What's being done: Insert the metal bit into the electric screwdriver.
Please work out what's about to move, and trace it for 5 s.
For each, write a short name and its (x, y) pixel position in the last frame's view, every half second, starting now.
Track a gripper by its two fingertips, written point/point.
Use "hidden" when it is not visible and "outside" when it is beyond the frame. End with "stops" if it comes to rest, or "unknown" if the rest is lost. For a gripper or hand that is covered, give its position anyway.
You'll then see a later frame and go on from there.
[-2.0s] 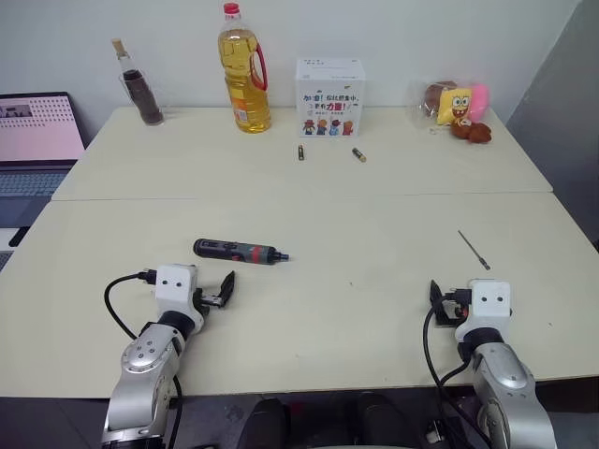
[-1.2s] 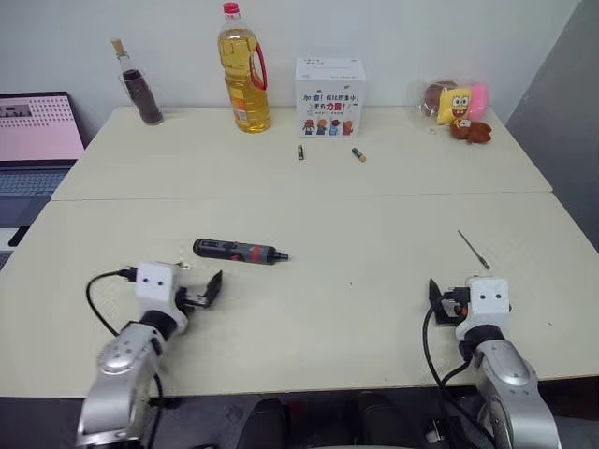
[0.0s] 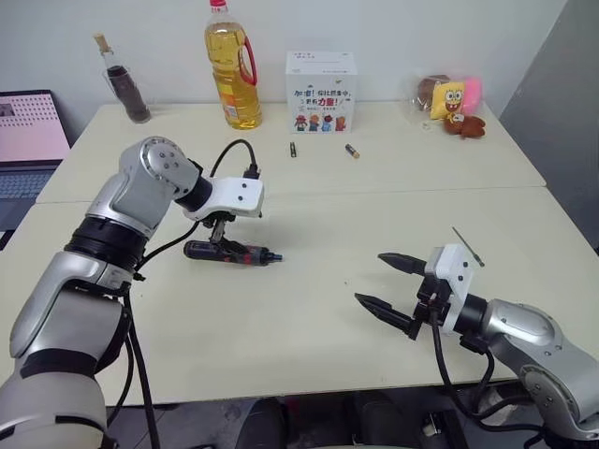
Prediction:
black electric screwdriver: (229, 254) (234, 252) (237, 252) (238, 251) (248, 247) (273, 235) (287, 234) (282, 238) (287, 237) stops
left gripper: (244, 217)/(250, 252) (252, 230)/(258, 266) (257, 241)/(264, 274) (261, 248)/(265, 268) (270, 235)/(277, 253) (279, 210)/(294, 224) (284, 201)/(304, 213) (276, 206)/(297, 221) (285, 204)/(305, 219) stops
right gripper: (355, 294)/(378, 255) (352, 298)/(376, 259) (352, 301)/(375, 263) (352, 301)/(375, 263) (351, 296)/(375, 257) (348, 282)/(371, 244) (346, 275)/(368, 237) (349, 275)/(371, 238) (429, 234)/(451, 208) (449, 253)/(464, 233) (456, 250)/(464, 240)

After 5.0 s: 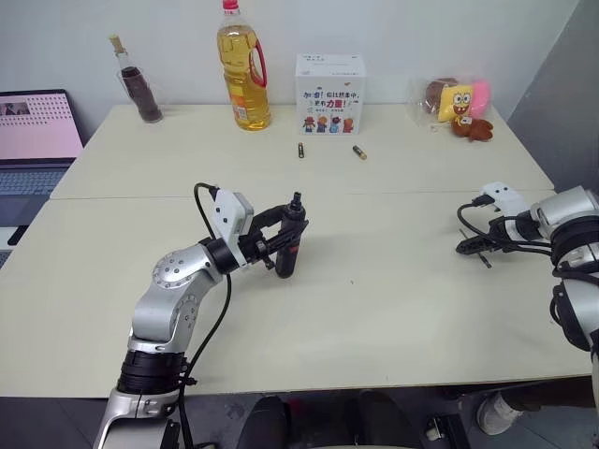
black electric screwdriver: (290, 238) (287, 239) (286, 239) (285, 239) (284, 239) (283, 239) (281, 237) (281, 242) (282, 250) stops
long metal bit: (475, 250) (469, 248) (465, 247) (407, 205) (349, 166) (299, 135) (298, 138) (277, 152) (271, 161) (278, 166) (290, 165)
left gripper: (288, 206)/(309, 221) (286, 207)/(307, 223) (285, 208)/(306, 223) (284, 207)/(304, 223) (283, 207)/(303, 223) (281, 207)/(301, 222) (278, 205)/(299, 218) (278, 211)/(299, 227) (280, 219)/(299, 238) stops
right gripper: (456, 250)/(464, 240) (460, 246)/(462, 242) (457, 243)/(460, 240) (401, 202)/(404, 198) (344, 163)/(347, 159) (295, 133)/(298, 129) (293, 136)/(297, 132) (272, 149)/(276, 144) (266, 158)/(270, 153) (274, 163)/(277, 158) (286, 162)/(289, 158)

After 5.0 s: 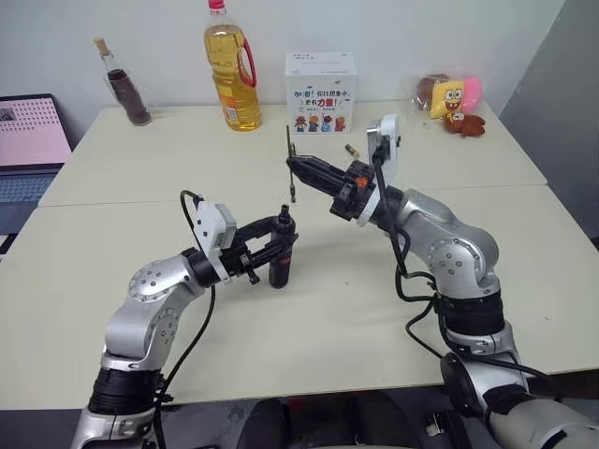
black electric screwdriver: (282, 248) (285, 231) (285, 229) (281, 233) (295, 213) stops
long metal bit: (290, 165) (310, 127) (308, 123) (297, 137) (330, 110) (308, 120) (302, 124) (291, 129) (289, 134) (292, 132) (295, 131)
left gripper: (279, 217)/(299, 235) (282, 199)/(302, 211) (280, 198)/(300, 210) (273, 204)/(295, 216) (286, 184)/(309, 193) stops
right gripper: (286, 162)/(289, 158) (306, 124)/(310, 121) (305, 120)/(309, 115) (293, 134)/(297, 131) (327, 108)/(331, 104) (303, 117)/(308, 114) (298, 121)/(303, 118) (288, 125)/(292, 123) (285, 131)/(290, 129) (289, 131)/(294, 128) (291, 130)/(296, 127)

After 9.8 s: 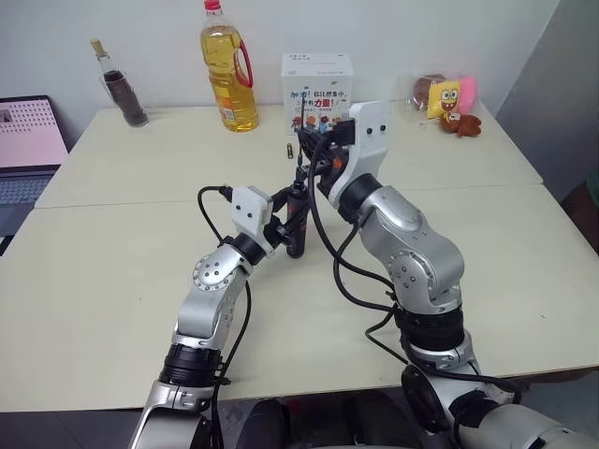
long metal bit: (301, 135) (300, 129) (297, 130) (299, 135) (300, 134) (298, 131) (297, 132) (300, 136) (303, 138) (297, 142) (297, 146)
right gripper: (298, 132)/(302, 129) (296, 127)/(300, 124) (293, 132)/(298, 129) (296, 134)/(300, 131) (297, 133)/(301, 130) (294, 132)/(299, 129) (293, 132)/(298, 129) (297, 134)/(302, 131) (299, 136)/(304, 133) (294, 146)/(299, 143) (294, 158)/(298, 154)

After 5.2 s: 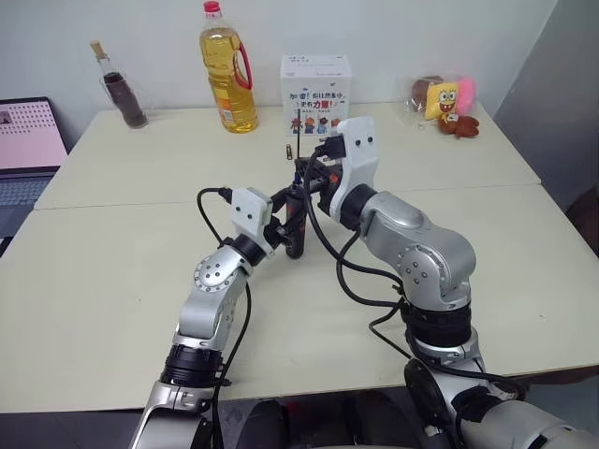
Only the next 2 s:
black electric screwdriver: (296, 218) (296, 218) (273, 215) (245, 212) (238, 221)
long metal bit: (299, 147) (301, 149) (295, 154) (287, 161) (302, 186)
left gripper: (290, 188)/(311, 198) (291, 188)/(312, 198) (275, 186)/(293, 200) (254, 183)/(270, 201) (256, 195)/(268, 216)
right gripper: (295, 162)/(299, 158) (297, 166)/(302, 162) (314, 205)/(332, 187) (343, 242)/(363, 211) (357, 267)/(379, 227)

